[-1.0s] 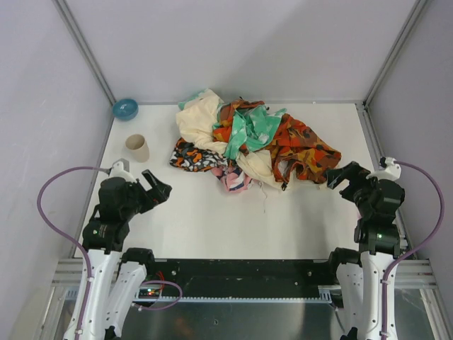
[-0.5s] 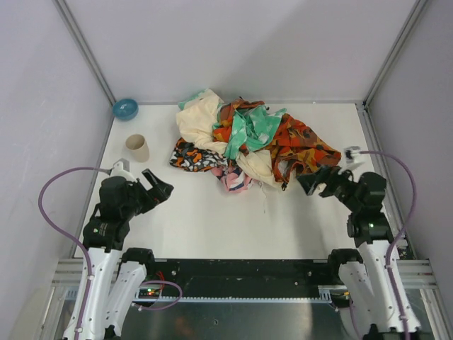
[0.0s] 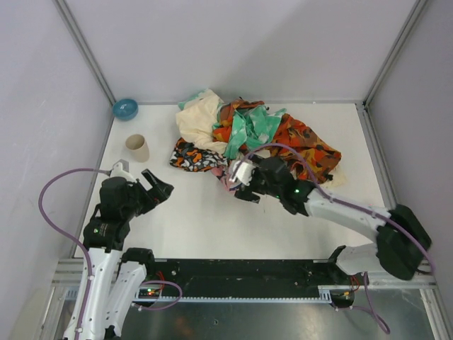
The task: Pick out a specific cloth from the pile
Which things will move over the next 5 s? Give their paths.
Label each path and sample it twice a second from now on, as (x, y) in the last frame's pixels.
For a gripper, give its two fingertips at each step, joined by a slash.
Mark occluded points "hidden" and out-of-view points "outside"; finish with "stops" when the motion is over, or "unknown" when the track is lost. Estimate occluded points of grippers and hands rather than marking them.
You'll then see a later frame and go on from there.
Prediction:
grey cloth: hidden hidden hidden hidden (256, 127) (269, 130) (268, 136) (256, 143) (255, 146) (254, 146) (250, 144)
pink patterned cloth: (233, 178) (233, 174) (227, 157) (225, 135) (268, 111) (305, 121) (305, 139) (283, 152) stops
black, orange and white patterned cloth: (197, 157) (195, 156) (192, 145) (196, 135) (240, 91) (295, 80) (304, 99) (285, 113) (285, 111) stops
green and white cloth: (249, 128) (251, 125) (251, 118) (244, 92) (218, 98) (234, 107) (238, 110) (230, 110) stops
cream cloth: (223, 138) (222, 136) (219, 128) (225, 114) (262, 114) (292, 138) (297, 151) (282, 161) stops
orange camouflage cloth: (290, 145) (289, 140) (287, 132) (282, 128) (297, 153) (315, 172) (314, 184) (283, 202) stops
left gripper: (146, 171)/(173, 188) (146, 171)/(173, 188) (144, 170)/(171, 188) (144, 170)/(171, 188) (147, 168)/(175, 186) (152, 162)/(181, 180) (183, 151)/(204, 175) (218, 126)/(228, 152) (240, 121)/(240, 144) (244, 121)/(244, 137) (239, 122)/(239, 128)
right gripper: (236, 193)/(258, 201) (228, 177)/(248, 181) (227, 157)/(238, 162) (225, 133)/(232, 137) (274, 97)/(277, 102) (322, 111)/(325, 116) (324, 136)/(327, 142) (309, 146)/(311, 154) (315, 129)/(309, 154) (312, 134)/(300, 159) (306, 138)/(295, 164)

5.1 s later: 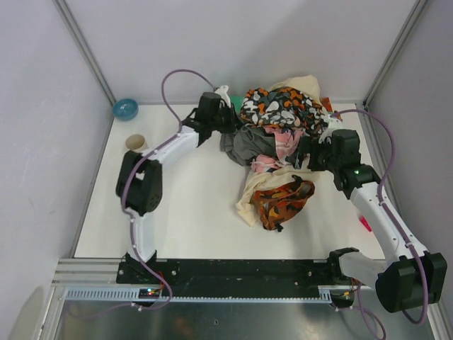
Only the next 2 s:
grey cloth: (249, 144) (218, 118) (201, 151) (197, 187) (199, 200)
left gripper: (238, 122)/(239, 127) (212, 94)/(213, 99) (182, 133)/(182, 140) (177, 157)/(184, 175) (172, 161)/(187, 191)
right gripper: (305, 138)/(294, 165) (306, 140)/(297, 167) (316, 149)/(301, 173) (320, 156)/(304, 181) (321, 161)/(306, 188)

